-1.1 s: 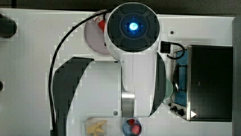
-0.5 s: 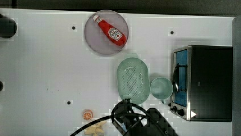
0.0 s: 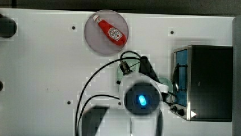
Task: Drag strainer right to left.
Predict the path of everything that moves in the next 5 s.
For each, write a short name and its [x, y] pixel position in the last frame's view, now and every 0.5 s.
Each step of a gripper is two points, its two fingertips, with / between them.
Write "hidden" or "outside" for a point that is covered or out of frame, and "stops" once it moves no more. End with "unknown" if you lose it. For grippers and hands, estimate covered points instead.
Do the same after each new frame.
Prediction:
green oval strainer: [133, 81] [133, 81] [133, 81] [130, 81] [121, 81] [108, 83] [95, 84] [81, 84] [68, 83] [58, 83] [54, 83]
gripper: [136, 90]/[126, 71] [128, 96]/[125, 80] [126, 88]/[124, 73] [120, 89]/[120, 74] [108, 88]/[107, 73] [97, 94]/[97, 79] [83, 92]/[83, 76] [69, 91]/[70, 76] [56, 90]/[57, 74] [47, 89]/[47, 73] [44, 91]/[44, 76]

